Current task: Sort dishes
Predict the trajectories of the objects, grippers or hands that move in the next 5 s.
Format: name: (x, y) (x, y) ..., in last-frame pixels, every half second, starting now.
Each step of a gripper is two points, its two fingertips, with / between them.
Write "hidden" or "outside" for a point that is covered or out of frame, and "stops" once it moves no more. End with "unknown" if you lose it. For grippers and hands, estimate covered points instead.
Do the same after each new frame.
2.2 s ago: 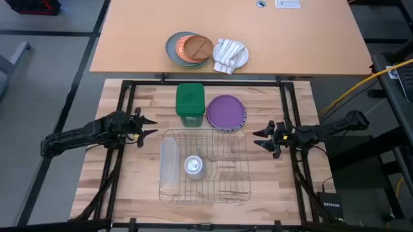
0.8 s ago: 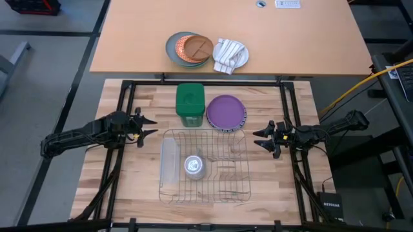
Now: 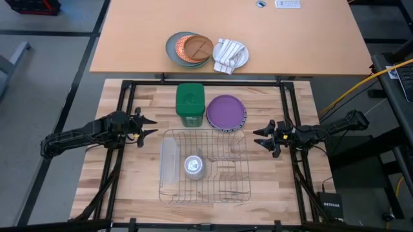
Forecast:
robot's right gripper: (254, 139)/(253, 132) (256, 126)/(258, 120) (258, 124)/(259, 118) (255, 110)/(260, 105) (244, 92)/(251, 89) (241, 97)/(248, 95) (240, 103)/(246, 100) (236, 103)/(241, 100) (236, 106)/(242, 102) (237, 106)/(241, 104) (238, 103)/(238, 102)

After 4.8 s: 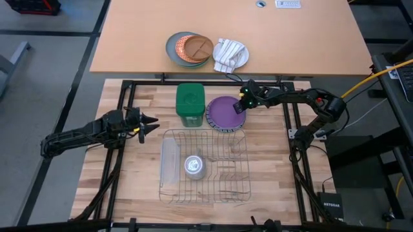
robot's right gripper: (239, 104)/(240, 103) (236, 101)/(236, 100) (234, 95)/(235, 94) (240, 94)/(240, 94) (242, 100)/(243, 100) (240, 101)/(242, 99) (233, 113)/(234, 110) (237, 125)/(237, 122) stops

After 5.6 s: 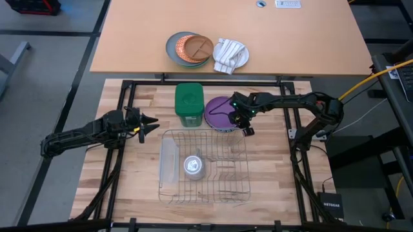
purple plate: (223, 113) (223, 113) (223, 113) (223, 113) (223, 113) (223, 113) (227, 111) (230, 110) (231, 110) (232, 110) (232, 105)
robot's right gripper: (235, 128)/(234, 124) (238, 127)/(236, 123) (237, 127)/(235, 123) (237, 127)/(235, 123) (237, 128)/(235, 125) (235, 128)/(233, 124) (238, 126)/(237, 126) (238, 125)/(238, 125) (237, 126)/(237, 126) (237, 125)/(237, 125) (240, 117)/(240, 117)

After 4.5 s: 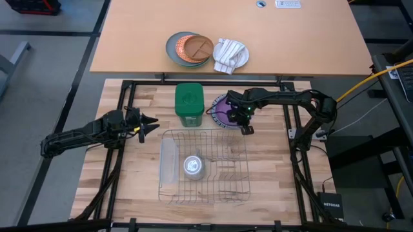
purple plate: (232, 110) (232, 105) (237, 95) (233, 94) (229, 92) (226, 100) (223, 107) (217, 109) (212, 110) (210, 109) (208, 108)
robot's left gripper: (158, 121)/(160, 125) (158, 121)/(160, 125) (159, 118)/(160, 123) (155, 110)/(155, 115) (168, 115)/(167, 123) (195, 119)/(195, 127) (198, 102)/(200, 109) (197, 97)/(199, 103) (193, 96)/(196, 101) stops
robot's right gripper: (237, 125)/(237, 125) (240, 117)/(240, 117) (245, 110)/(245, 110) (244, 106)/(244, 106) (237, 108)/(237, 108) (234, 118)/(234, 118) (236, 124)/(236, 124) (229, 129)/(229, 129) (226, 125)/(226, 125) (226, 125)/(226, 125) (223, 124)/(223, 124)

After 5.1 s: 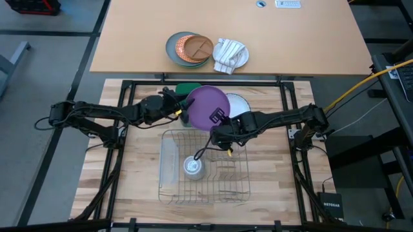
purple plate: (208, 108) (206, 110) (206, 110) (206, 111) (191, 135) (180, 154) (175, 165) (170, 177) (196, 175) (216, 167) (215, 167)
robot's left gripper: (191, 94)/(195, 99) (193, 96)/(193, 96) (193, 96)/(193, 96) (193, 96)/(193, 96) (196, 112)/(196, 112) (176, 126)/(176, 126) (138, 167)/(138, 167) (155, 160)/(155, 160) (195, 150)/(195, 150) (221, 142)/(221, 142) (219, 147)/(219, 147)
robot's right gripper: (222, 124)/(222, 124) (222, 125)/(221, 124) (221, 126)/(218, 122) (230, 128)/(228, 123) (241, 114)/(241, 108) (244, 106)/(245, 99) stops

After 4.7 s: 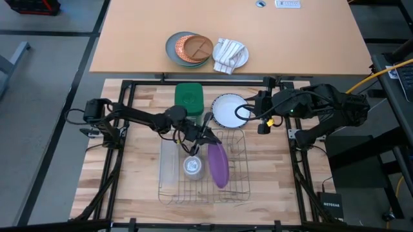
purple plate: (218, 165) (214, 167) (213, 167) (212, 167) (211, 171) (212, 171) (212, 171) (214, 169) (216, 167) (215, 167) (212, 166)
robot's left gripper: (222, 144)/(222, 144) (218, 149)/(218, 149) (218, 149)/(218, 149) (217, 150)/(217, 150) (216, 154)/(215, 155) (218, 151)/(217, 152) (217, 150)/(217, 151) (220, 147)/(220, 147) (221, 147)/(221, 147) (219, 146)/(218, 147) (218, 146)/(216, 150)
robot's right gripper: (244, 107)/(245, 100) (244, 107)/(244, 101) (240, 110)/(240, 104) (233, 114)/(233, 108) (233, 115)/(233, 109) (233, 119)/(232, 113) (234, 123)/(234, 117) stops

